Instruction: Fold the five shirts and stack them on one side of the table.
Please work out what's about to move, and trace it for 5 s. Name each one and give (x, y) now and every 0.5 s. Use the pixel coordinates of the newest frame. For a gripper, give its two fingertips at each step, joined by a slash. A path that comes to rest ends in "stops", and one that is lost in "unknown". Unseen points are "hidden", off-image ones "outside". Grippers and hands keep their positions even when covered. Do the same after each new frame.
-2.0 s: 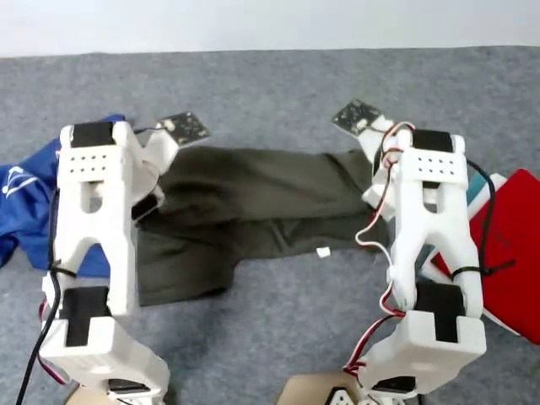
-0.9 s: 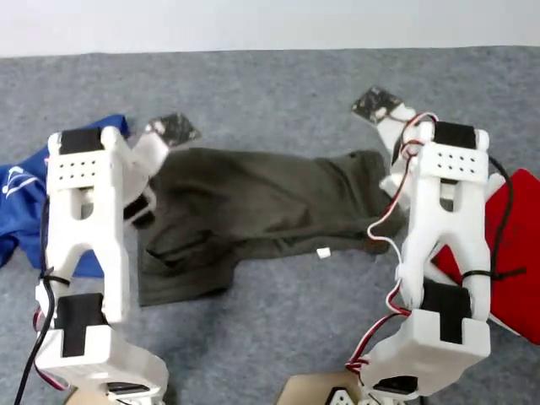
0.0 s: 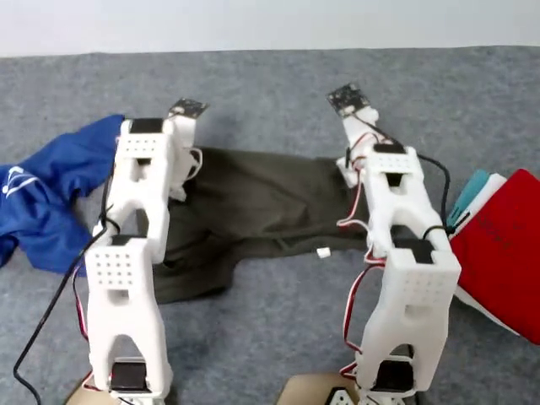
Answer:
left gripper: (175, 196)/(168, 196) (160, 183)/(154, 183) (170, 184)/(164, 184) (162, 191)/(156, 191) (157, 185)/(150, 185) (119, 198)/(111, 200) (20, 225)/(12, 230) outside outside outside outside
right gripper: (354, 186)/(361, 183) (375, 166)/(381, 165) (362, 164)/(368, 162) (378, 162)/(384, 160) (384, 153)/(390, 151) (343, 160)/(349, 157) (278, 175)/(283, 170) (214, 241)/(218, 236) (204, 261)/(207, 256) (211, 247)/(214, 241) (211, 243)/(215, 237)

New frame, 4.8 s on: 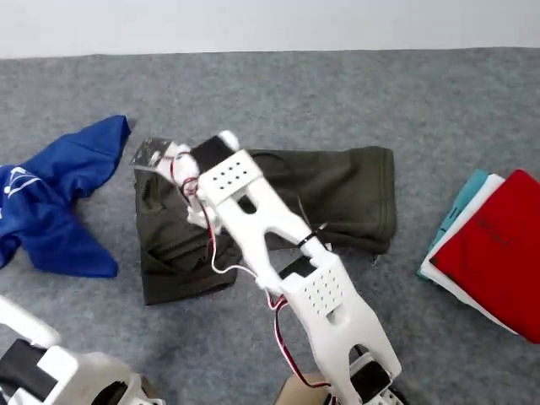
right gripper: (218, 228)/(221, 223) (202, 265)/(205, 258) (194, 283)/(197, 277) (203, 251)/(207, 246) (211, 234)/(214, 229) (209, 234)/(213, 227) (206, 233)/(211, 226) (204, 232)/(208, 225) (207, 230)/(210, 224) (212, 227)/(215, 222) (215, 221)/(219, 216)

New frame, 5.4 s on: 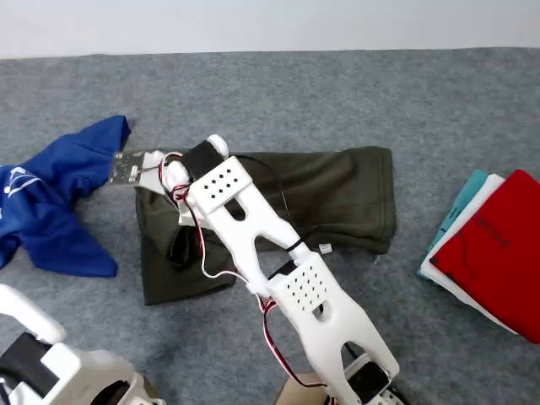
left gripper: outside outside outside outside outside outside (9, 253)/(15, 247) (6, 264)/(12, 259) (4, 268)/(11, 263) stops
right gripper: (208, 225)/(212, 220) (202, 241)/(205, 234) (198, 251)/(201, 244) (199, 252)/(202, 246) (201, 254)/(204, 247) (202, 257)/(206, 250) (204, 259)/(208, 251) (206, 253)/(209, 247) (201, 251)/(205, 245) (196, 255)/(199, 249) (198, 268)/(201, 262)

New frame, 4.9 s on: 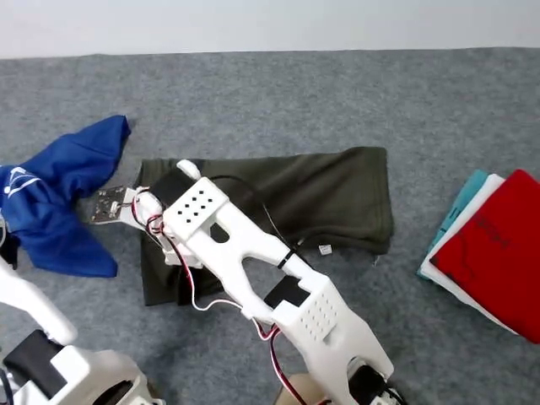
left gripper: (4, 268)/(11, 263) (4, 268)/(11, 263) (4, 268)/(11, 263) (4, 268)/(11, 263) (4, 268)/(11, 263) (4, 268)/(11, 263) (4, 268)/(11, 263) (4, 268)/(11, 263) (4, 268)/(11, 263) (3, 267)/(8, 261) (49, 227)/(54, 222)
right gripper: (197, 264)/(200, 258) (197, 277)/(200, 271) (192, 284)/(196, 278) (190, 287)/(193, 281) (187, 290)/(191, 284) (193, 268)/(197, 263) (212, 222)/(216, 217) (233, 213)/(236, 208) (224, 223)/(227, 218) (241, 220)/(244, 215) (280, 191)/(285, 186)

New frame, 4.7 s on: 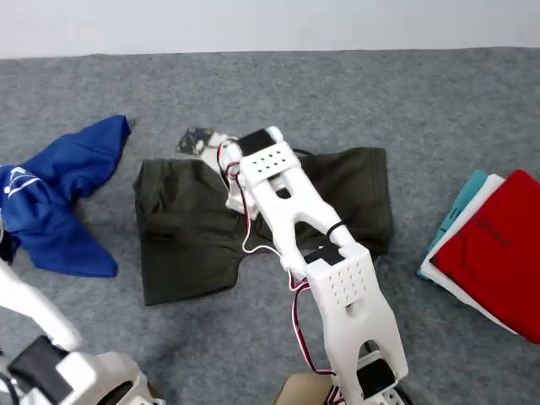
left gripper: (2, 266)/(7, 260) (81, 202)/(86, 197) (135, 186)/(138, 181) (132, 178)/(135, 174) (144, 178)/(147, 174) (152, 177)/(155, 173) (126, 160)/(129, 155) (75, 164)/(80, 159) (1, 210)/(5, 204) outside outside
right gripper: (251, 216)/(255, 211) (300, 174)/(305, 170) (345, 182)/(350, 179) (360, 178)/(365, 175) (364, 177)/(369, 173) (352, 179)/(357, 176) (344, 182)/(349, 178) (338, 193)/(343, 189) (325, 241)/(331, 237) (269, 245)/(274, 240) (211, 284)/(214, 274)

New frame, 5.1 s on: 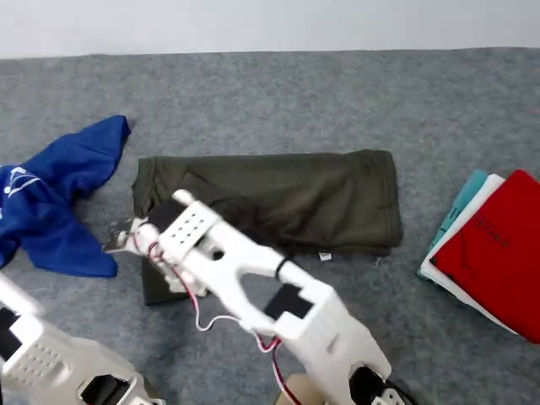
dark olive green shirt: (256, 216) (256, 216) (257, 213) (269, 202) stops
right gripper: (199, 294)/(202, 283) (181, 290)/(185, 284) (182, 269)/(186, 264) (206, 221)/(209, 216) (234, 197)/(237, 192) (209, 219)/(214, 212) (181, 249)/(186, 240) (180, 260)/(183, 253) (201, 233)/(205, 228) (228, 208)/(231, 203) (244, 195)/(247, 190)

